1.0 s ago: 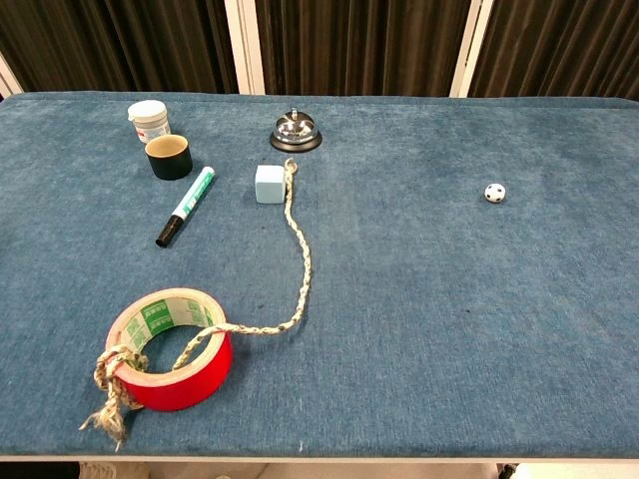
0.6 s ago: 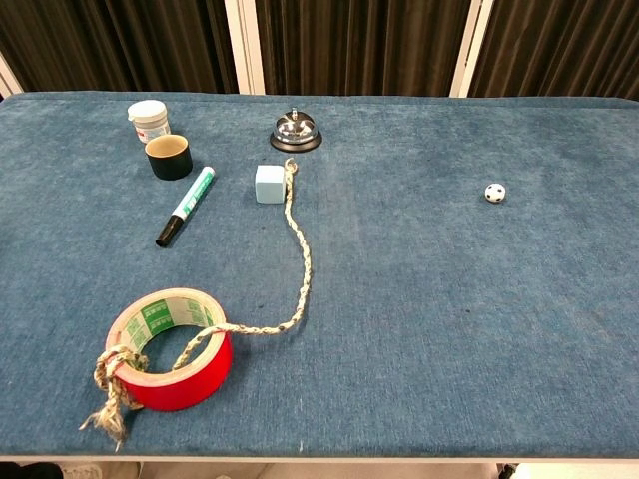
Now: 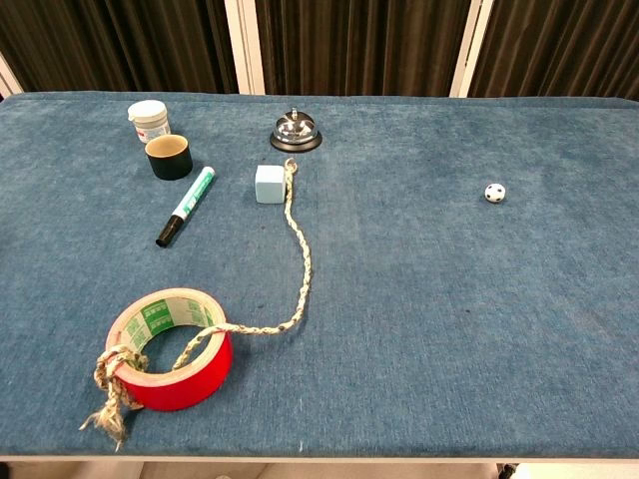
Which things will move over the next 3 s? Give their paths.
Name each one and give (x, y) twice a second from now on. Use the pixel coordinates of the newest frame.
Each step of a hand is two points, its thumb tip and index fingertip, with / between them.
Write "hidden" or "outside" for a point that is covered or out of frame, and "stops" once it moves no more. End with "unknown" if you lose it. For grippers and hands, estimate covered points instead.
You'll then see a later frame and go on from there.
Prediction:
small black-and-white soccer ball: (495, 194) (495, 194) (495, 194) (495, 194) (492, 192) (488, 192) (473, 173)
five-fingered robot hand: outside (637, 191)/(627, 143) (543, 199)/(535, 165) (519, 197)/(519, 181) (491, 201)/(496, 186) (486, 203)/(489, 185) (471, 184)/(475, 165)

